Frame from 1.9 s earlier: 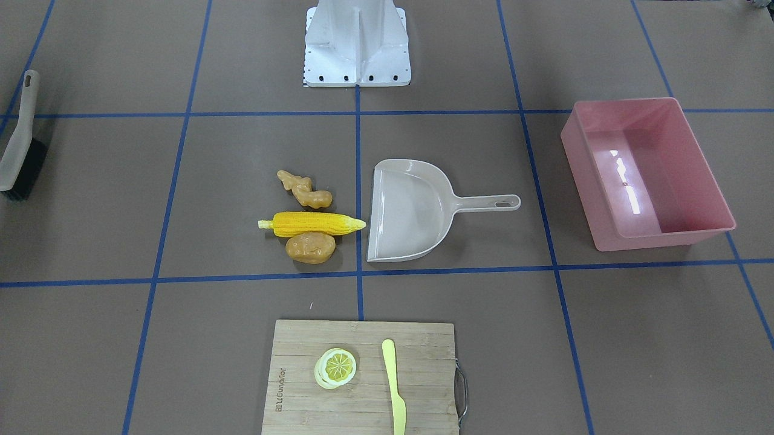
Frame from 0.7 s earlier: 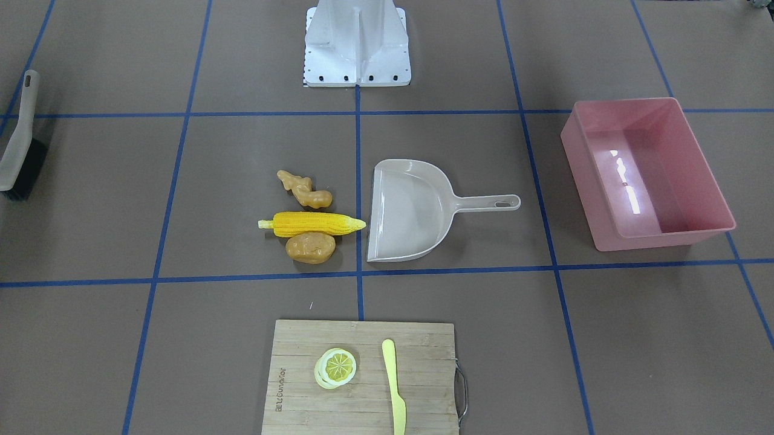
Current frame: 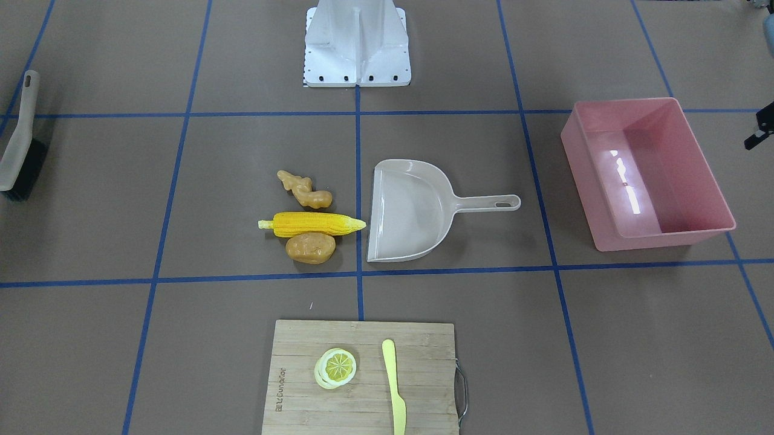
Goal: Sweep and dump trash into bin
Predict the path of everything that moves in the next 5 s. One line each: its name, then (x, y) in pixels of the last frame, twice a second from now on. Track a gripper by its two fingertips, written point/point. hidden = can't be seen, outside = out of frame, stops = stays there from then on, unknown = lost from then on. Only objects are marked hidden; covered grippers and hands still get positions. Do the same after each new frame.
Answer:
white hand brush with black bristles: (21, 145) (21, 145) (21, 145) (21, 145) (21, 145) (21, 145) (21, 145) (21, 145) (25, 145) (42, 144) (60, 143)
robot's left gripper: outside/(745, 147) (672, 218)/(629, 184) (525, 212)/(494, 168) (504, 196)/(480, 153) (508, 201)/(494, 159) (499, 218)/(490, 176) (496, 229)/(488, 187) (484, 225)/(477, 184) (470, 225)/(463, 186) (462, 226)/(455, 188) (458, 225)/(452, 188)
robot's right gripper: outside outside outside (5, 161)/outside outside (4, 103)/outside (37, 106)/outside (45, 103)/(7, 98) (51, 101)/(13, 95) (52, 101)/(23, 97) (50, 99)/(39, 97)

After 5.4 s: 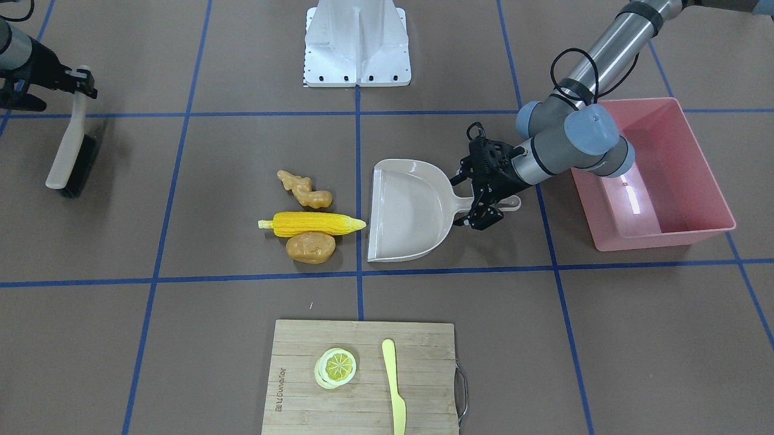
white hand brush with black bristles: (74, 143) (131, 151) (188, 159) (229, 166) (265, 173) (298, 179) (322, 182) (342, 179) (363, 176) (341, 190) (302, 212)
yellow corn cob: (312, 224) (312, 224) (312, 224) (314, 225) (316, 226) (319, 231) (323, 243) stops
tan ginger root: (304, 191) (304, 191) (304, 191) (311, 192) (321, 194) (334, 198) (354, 205) (370, 205) (387, 204) stops
brown potato: (311, 248) (311, 248) (311, 248) (311, 250) (312, 252) (314, 258) (318, 268) stops
robot's right gripper: (95, 95)/(84, 95) (173, 96)/(161, 95) (225, 108)/(212, 108) (262, 116)/(250, 115) (289, 122)/(278, 121) (315, 127)/(304, 126) (343, 129)/(331, 128) (365, 126)/(353, 125) (384, 121)/(373, 120) (381, 121)/(369, 119) (332, 141)/(319, 140)

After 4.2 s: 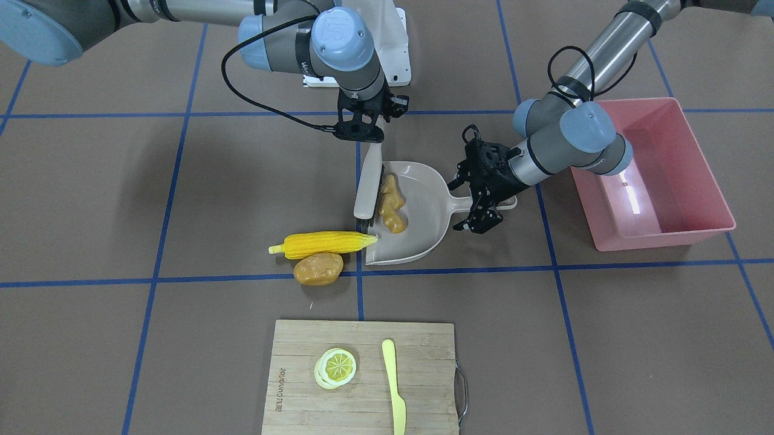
white hand brush with black bristles: (369, 175) (329, 197) (289, 219) (272, 234) (276, 242) (281, 250) (292, 244) (312, 221) (331, 198) (328, 193) (316, 196)
yellow corn cob: (324, 244) (324, 244) (324, 244) (325, 244) (328, 243) (330, 243) (338, 237) (353, 224) (368, 211) (370, 206) (368, 204)
brown potato: (318, 268) (318, 268) (318, 268) (319, 268) (321, 268) (323, 267) (328, 265) (337, 261) (346, 256) stops
robot's right gripper: (388, 119)/(376, 118) (368, 125)/(356, 123) (312, 151)/(299, 151) (252, 175)/(240, 179) (236, 191)/(224, 197) (249, 204)/(237, 210) (262, 184)/(250, 190) (280, 158)/(269, 164) (303, 140)/(292, 146) (310, 137)/(300, 143) (289, 138)/(277, 143)

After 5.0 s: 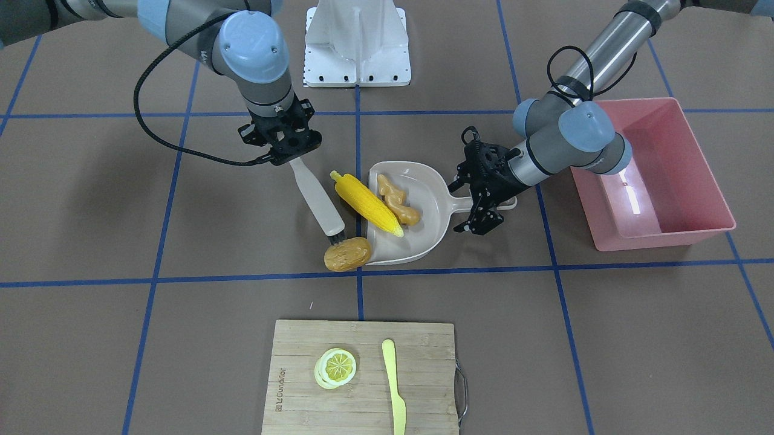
white hand brush with black bristles: (316, 196) (317, 214) (318, 232) (326, 234) (341, 221) (357, 208) (364, 198) (362, 191) (360, 185) (301, 183) (160, 188)
yellow corn cob: (368, 204) (368, 204) (368, 204) (370, 202) (376, 198) (382, 194) (386, 192) (389, 190) (392, 189) (392, 192) (385, 199)
tan ginger root: (397, 202) (397, 202) (397, 202) (398, 200) (401, 196) (405, 193) (407, 190) (410, 188) (412, 186) (411, 185) (405, 187)
brown potato: (348, 255) (351, 253) (354, 251) (364, 248) (379, 242) (395, 237) (406, 234) (411, 234) stops
robot's right gripper: (290, 138)/(278, 144) (265, 156)/(252, 161) (282, 182)/(271, 188) (299, 179)/(288, 185) (316, 162)/(305, 167) (336, 148)/(325, 153) (353, 137)/(343, 142) (378, 131)/(367, 136) (371, 121)/(359, 125) (289, 129)/(275, 132) (137, 150)/(121, 151)

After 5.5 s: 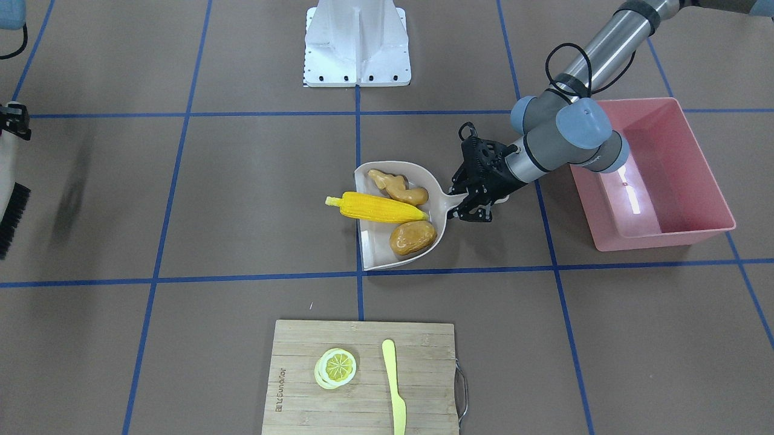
white dustpan: (408, 213) (404, 207) (404, 200) (427, 193) (469, 184) (538, 164) (603, 153) (664, 145) (712, 139) (721, 139) (730, 139)
yellow corn cob: (379, 208) (377, 204) (379, 196) (402, 184) (445, 172) (509, 153) (570, 144) (628, 140) (667, 138) (647, 143) (627, 148)
tan ginger root: (398, 188) (393, 181) (394, 174) (414, 165) (451, 154) (510, 134) (567, 126) (622, 123) (665, 122) (671, 128) (678, 133)
brown potato: (412, 238) (407, 232) (408, 226) (436, 218) (486, 207) (559, 181) (624, 165) (684, 154) (715, 148) (659, 161) (603, 173)
robot's left gripper: (443, 212)/(443, 212) (441, 209)/(441, 209) (437, 199)/(437, 199) (461, 202)/(461, 202) (508, 183)/(508, 183) (587, 146)/(587, 146) (669, 130)/(669, 130) (722, 114)/(722, 114) (743, 111)/(743, 111) (758, 115)/(758, 115) outside
robot's right gripper: (31, 135)/(16, 135) (12, 126)/outside (14, 129)/(1, 130) (14, 132)/(1, 132) (13, 137)/(1, 137) (13, 137)/(2, 138) (21, 138)/outside outside outside outside outside

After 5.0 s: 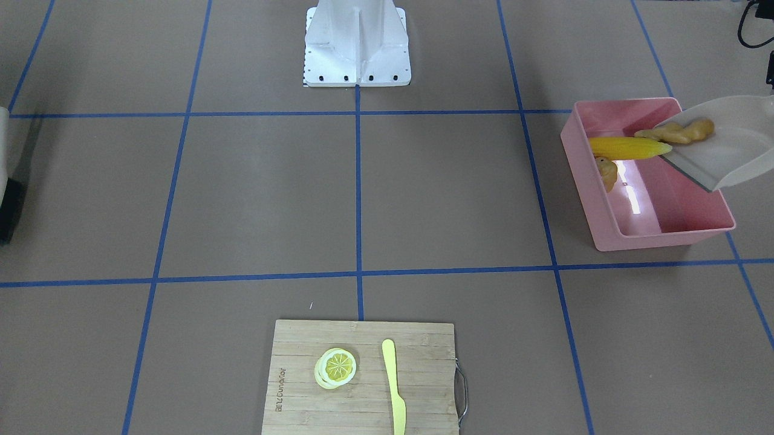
white dustpan: (729, 139) (748, 140) (760, 143) (732, 151) (693, 159) (654, 168) (535, 171) (463, 168) (419, 161) (417, 170) (416, 180)
yellow corn cob: (626, 147) (631, 173) stops
tan ginger root: (677, 133) (689, 146) (638, 194) (625, 206) stops
robot's left gripper: outside outside outside outside outside (694, 147)/(694, 147) (570, 162)/(570, 162) (486, 161)/(486, 161) (453, 161)/(453, 161) (448, 176)/(448, 176) (450, 182)/(450, 182)

